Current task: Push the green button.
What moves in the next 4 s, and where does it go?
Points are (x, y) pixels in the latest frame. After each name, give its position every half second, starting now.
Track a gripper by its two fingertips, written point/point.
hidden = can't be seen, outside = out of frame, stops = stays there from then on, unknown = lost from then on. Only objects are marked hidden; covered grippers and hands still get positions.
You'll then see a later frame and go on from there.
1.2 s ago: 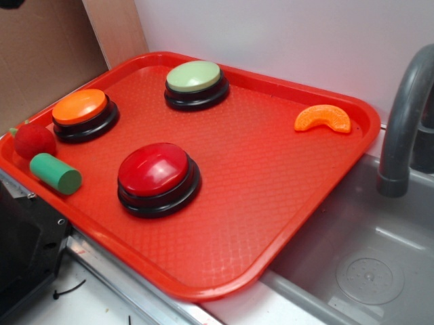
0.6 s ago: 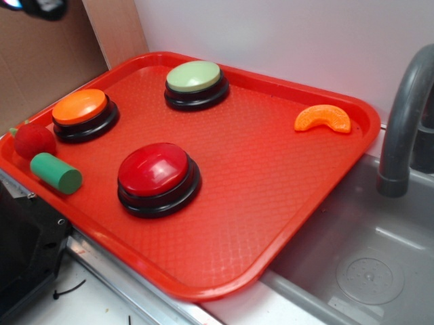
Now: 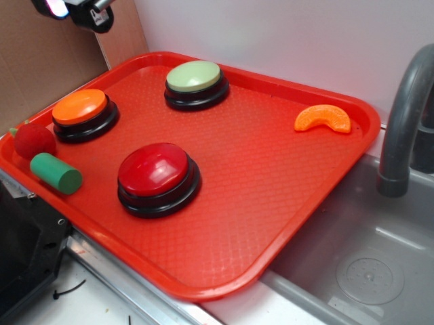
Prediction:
robot's right gripper: (70, 21)/(103, 33) (111, 33)/(142, 48) (152, 41)/(180, 60) (165, 69)/(192, 86) (173, 82)/(201, 99) (159, 75)/(188, 93) (143, 50)/(174, 71) (139, 44)/(170, 65) (139, 37)/(171, 58)

